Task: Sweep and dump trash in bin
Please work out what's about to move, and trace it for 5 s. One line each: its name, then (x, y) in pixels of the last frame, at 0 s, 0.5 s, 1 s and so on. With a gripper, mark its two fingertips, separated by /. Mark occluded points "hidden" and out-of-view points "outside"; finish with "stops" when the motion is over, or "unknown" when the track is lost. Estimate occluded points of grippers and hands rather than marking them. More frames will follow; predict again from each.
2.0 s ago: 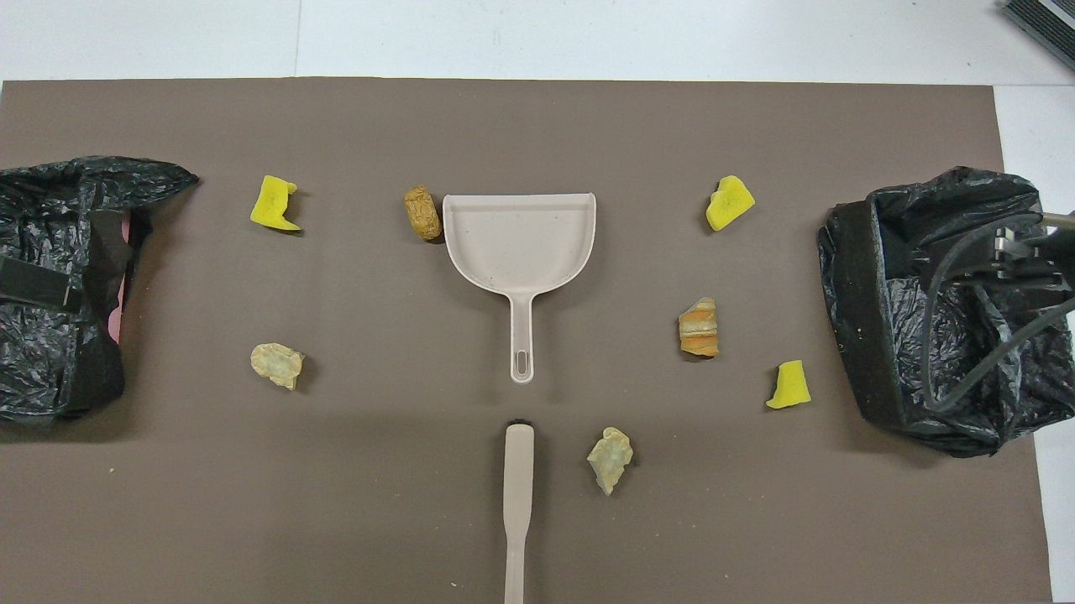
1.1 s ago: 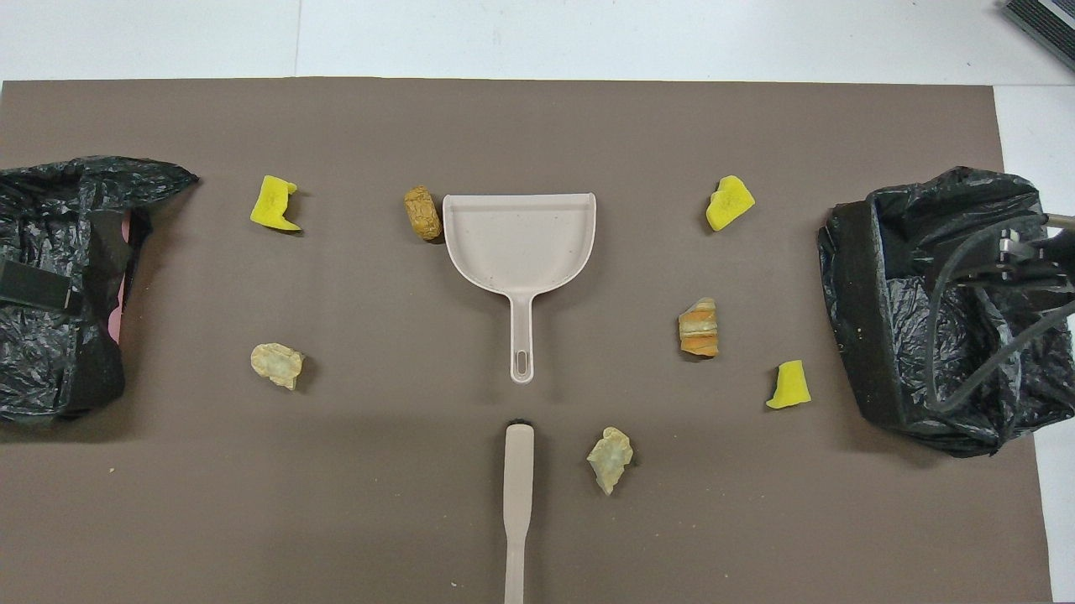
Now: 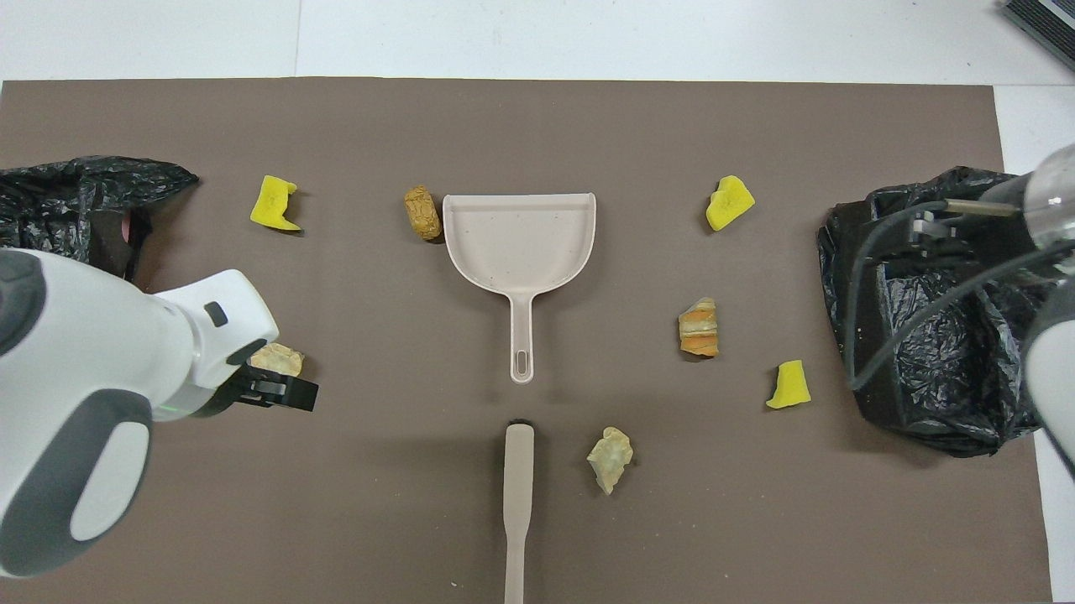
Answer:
pale pink dustpan: (521, 262) (521, 262) (521, 262) (521, 262) (521, 262) (521, 262) (526, 258) (555, 214) (572, 193) (575, 218) (575, 222)
beige hand brush: (517, 517) (517, 517) (517, 517) (517, 517) (517, 517) (525, 520) (496, 516) (458, 478) (418, 441) (303, 357) (262, 371)
robot's left gripper: (296, 392)/(217, 380) (408, 458)/(335, 444) (513, 540)/(446, 520) (551, 572)/(488, 553) (550, 582)/(493, 569) (528, 574)/(510, 570) (503, 553)/(485, 551) (464, 525)/(445, 524) (401, 448)/(382, 450) (321, 393)/(302, 400) (263, 419)/(242, 428)
robot's right gripper: (962, 271)/(869, 259) (767, 246)/(689, 232) (630, 266)/(558, 254) (555, 292)/(490, 287) (549, 321)/(487, 322) (538, 332)/(499, 333) (537, 332)/(516, 332) (583, 286)/(563, 290) (639, 251)/(623, 265) (671, 232)/(666, 253) (665, 204)/(665, 225)

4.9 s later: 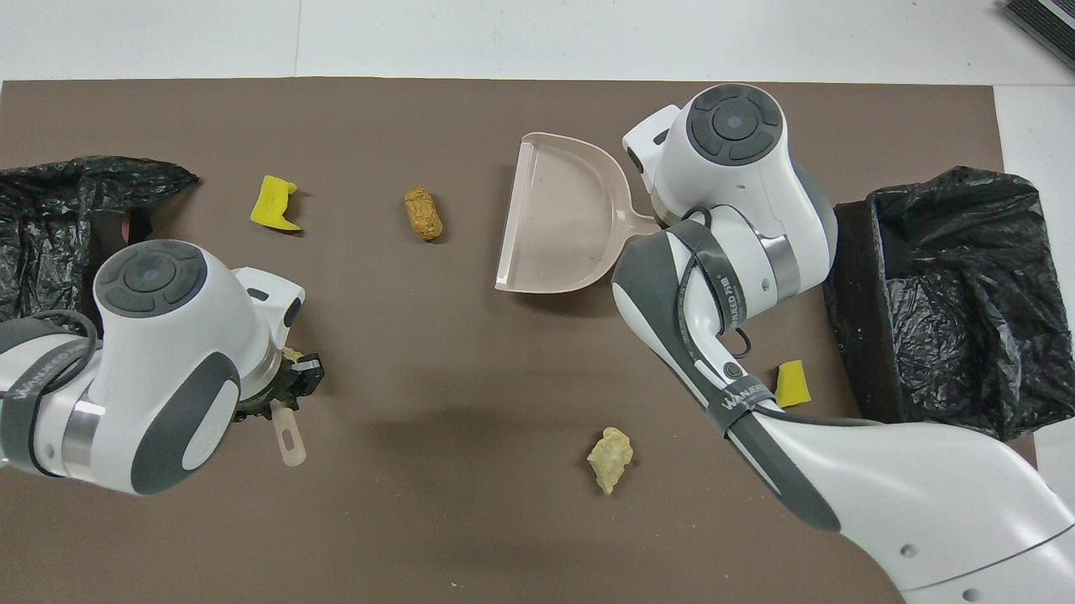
pale pink dustpan: (576, 218) (568, 240) stops
beige hand brush: (265, 366) (247, 394) (350, 372) (411, 349) (450, 341) (494, 326) (443, 291) (317, 254) (233, 230) (224, 231) (296, 253)
yellow sponge scrap: (274, 205) (274, 205) (274, 205) (274, 205) (274, 205) (274, 205) (274, 205) (274, 205) (274, 205) (281, 205) (338, 218)
pale bread chunk with striped crust: (277, 364) (279, 364) (383, 345) (446, 323) (482, 316) (519, 302) (541, 292) stops
robot's left gripper: (268, 415)/(248, 424) (279, 425)/(259, 433) (374, 407)/(357, 414) (439, 378)/(422, 385) (499, 376)/(482, 382) (542, 342)/(525, 348) (448, 309)/(430, 317) (333, 285)/(314, 293) (229, 270)/(209, 275) (237, 283)/(219, 283) (328, 306)/(311, 303)

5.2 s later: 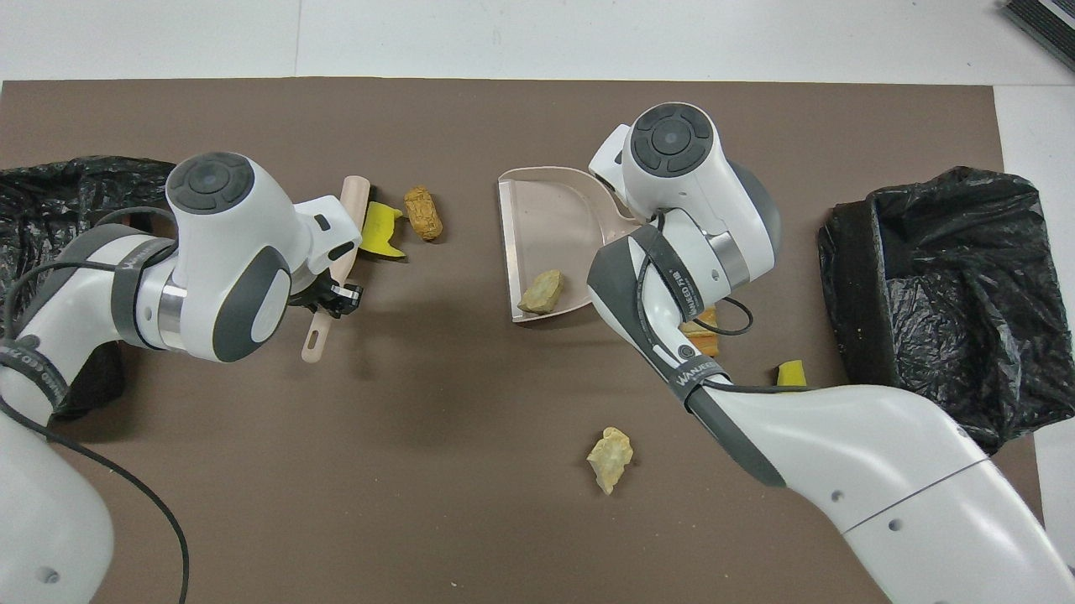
pale pink dustpan: (569, 240) (569, 240) (570, 240) (571, 238) (571, 238) (593, 229) (650, 207) (783, 240) (960, 285) (1000, 296) (1012, 309)
beige hand brush: (338, 263) (407, 289) (510, 316) (473, 295) (458, 303) (455, 370) (495, 475) stops
yellow sponge scrap: (380, 230) (447, 253) hidden (522, 258) (522, 258) (543, 249) (596, 227) (732, 261) (916, 305) (952, 315) (953, 327)
brown nugget: (422, 213) (459, 217) (588, 260) (583, 266) (583, 267) (605, 259) (662, 241) (799, 276) (983, 321) (1018, 330) (1016, 341)
pale bread chunk with striped crust: (541, 292) (541, 292) (544, 290) (544, 290) (544, 290) (565, 282) (618, 262) (755, 298) (940, 344) (974, 352) (972, 363)
robot's left gripper: (367, 318)/(349, 315) (488, 355)/(471, 353) (531, 359)/(513, 360) (502, 334)/(483, 340) (467, 367)/(449, 373) (476, 446)/(458, 451) (520, 523)/(502, 527) (515, 521)/(491, 524) (504, 434)/(438, 450) (413, 343)/(342, 360) (275, 293)/(198, 306)
robot's right gripper: (658, 214)/(660, 233) (658, 214)/(661, 234) (658, 214)/(661, 234) (659, 214)/(662, 233) (660, 214)/(663, 233) (686, 202)/(687, 221) (785, 193)/(786, 215) (954, 224)/(957, 247) outside outside outside

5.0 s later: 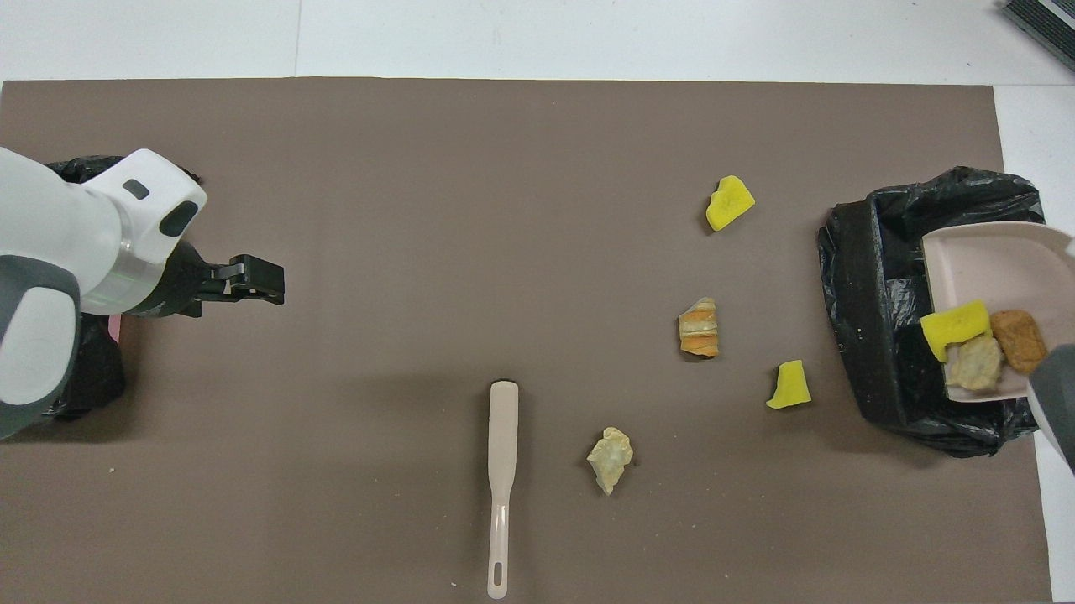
pale pink dustpan: (1011, 309) (1035, 315) (1058, 295) (1023, 258) (861, 183) (752, 133) (703, 113) (640, 108) (560, 150) (498, 189) (491, 206)
yellow sponge scrap: (954, 327) (919, 324) (919, 324) (919, 324) hidden (919, 324) stops
brown nugget: (1018, 341) (956, 349) (978, 361) stops
pale bread chunk with striped crust: (974, 362) (917, 367) (917, 367) (917, 367) hidden (917, 367) stops
robot's left gripper: (278, 293)/(202, 306) (158, 293)/(72, 296) (138, 289)/(49, 293) (138, 289)/(49, 293) (137, 293)/(49, 289) (128, 295)/(36, 288) (130, 295)/(39, 288) (132, 296)/(40, 288) (138, 300)/(48, 292) (154, 311)/(67, 302) (180, 320)/(95, 310)
robot's right gripper: outside outside outside outside (995, 160)/(989, 189) (860, 166)/(844, 190) (745, 186)/(722, 201) (632, 229)/(608, 232) (541, 252)/(519, 252) (503, 280)/(482, 280) (506, 282)/(479, 281)

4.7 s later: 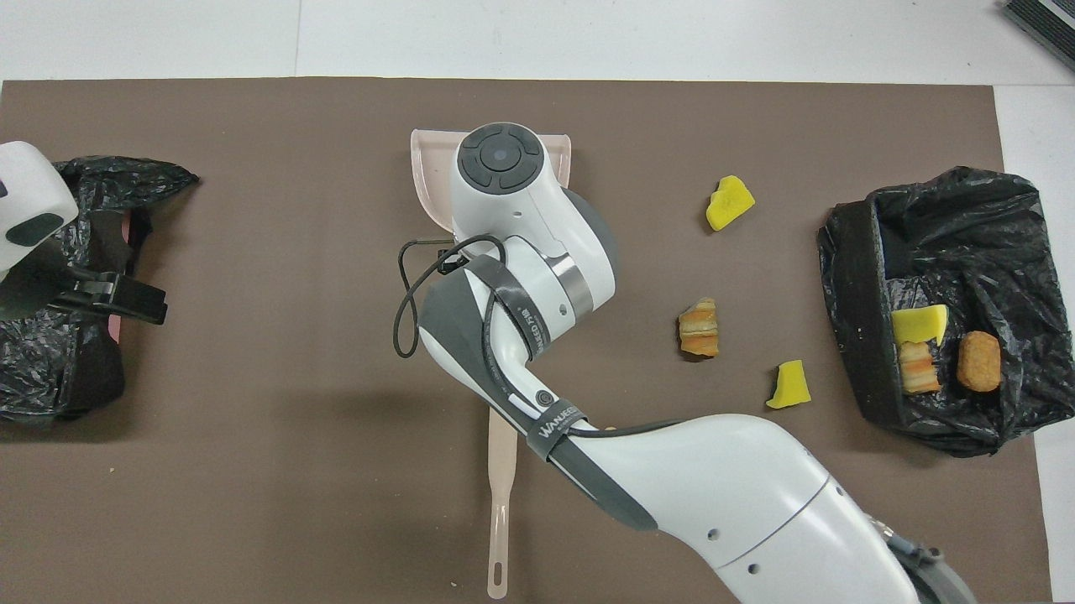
pale pink dustpan: (490, 200) (492, 210) (492, 211) (492, 211) (492, 211) (492, 211) (492, 211) (492, 211) (459, 183) (439, 189) (430, 213)
beige hand brush: (501, 482) (501, 482) (501, 482) (501, 482) (501, 482) (501, 482) (500, 482) (500, 482) (610, 456) (718, 445) (785, 448)
robot's left gripper: (161, 317)/(74, 308) (196, 314)/(113, 302) (264, 278)/(186, 261) (346, 252)/(275, 237) (445, 246)/(379, 240) (508, 276)/(444, 271) (518, 278)/(459, 274) (496, 283)/(476, 281) (440, 254)/(420, 248) (367, 242)/(353, 227) (332, 248)/(328, 228)
robot's right gripper: (499, 287)/(478, 286) (511, 278)/(473, 277) (517, 266)/(462, 260) (545, 349)/(472, 344) (531, 499)/(461, 494) (534, 538)/(469, 534) (510, 554)/(476, 552) (506, 545)/(488, 541) (594, 528)/(575, 520) (706, 514)/(688, 502) (765, 520)/(747, 508)

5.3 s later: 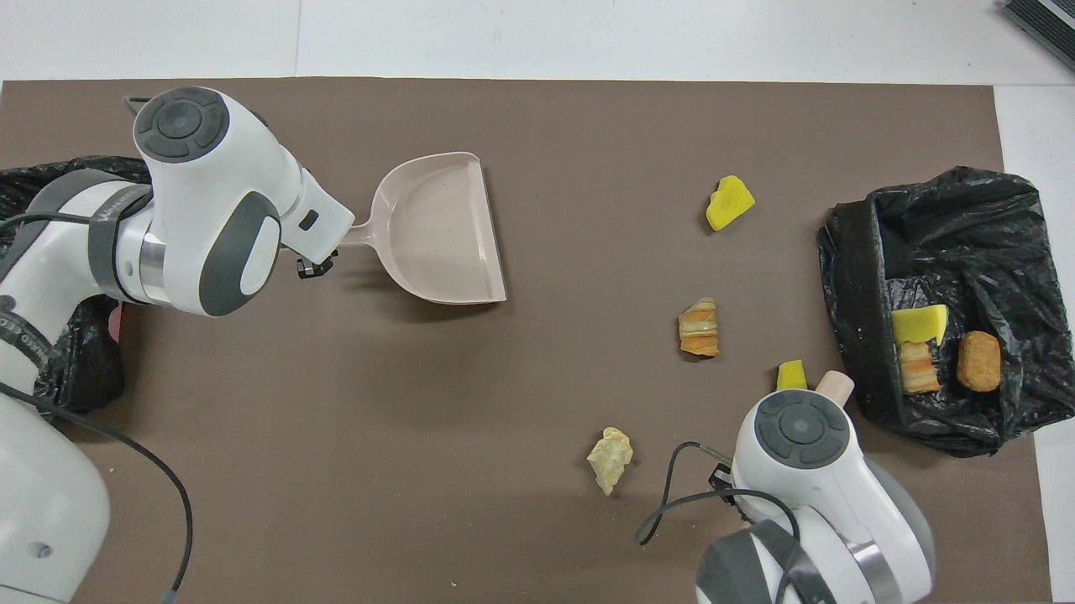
pale pink dustpan: (427, 230) (465, 290) (509, 311) (517, 311) (523, 307) (529, 305) (499, 300) (508, 299) (518, 300) stops
beige hand brush: (791, 460) (752, 431) (692, 358) (674, 348) (637, 373) (618, 396) (695, 292) (785, 223) (798, 222) (667, 251) (605, 299)
orange striped bread chunk: (699, 329) (698, 329) (622, 287) (606, 275) (597, 255) (598, 263) (595, 260) (595, 260) (595, 260) (597, 264) (569, 327)
yellow sponge scrap: (789, 386) (730, 354) (660, 303) (642, 292) (608, 294) (550, 315) (519, 310) (529, 305) (538, 306) (543, 313) (519, 336)
yellow sponge scrap: (729, 203) (729, 203) (729, 203) (729, 203) (729, 203) (729, 203) (729, 203) (729, 203) (726, 203) (619, 221) (548, 275)
robot's left gripper: (329, 270)/(328, 250) (384, 303)/(384, 283) (415, 323)/(414, 303) (422, 325)/(420, 304) (438, 323)/(436, 303) (437, 322)/(435, 302) (396, 314)/(395, 293) (416, 325)/(412, 305) (427, 332)/(421, 312) stops
robot's right gripper: (766, 527)/(748, 518) (746, 484)/(727, 481) (696, 411)/(678, 409) (677, 408)/(658, 407) (634, 459)/(615, 462) (646, 467)/(626, 470) (744, 341)/(725, 345) (824, 281)/(805, 286) (831, 272)/(813, 278) (699, 304)/(683, 309) (643, 351)/(627, 357)

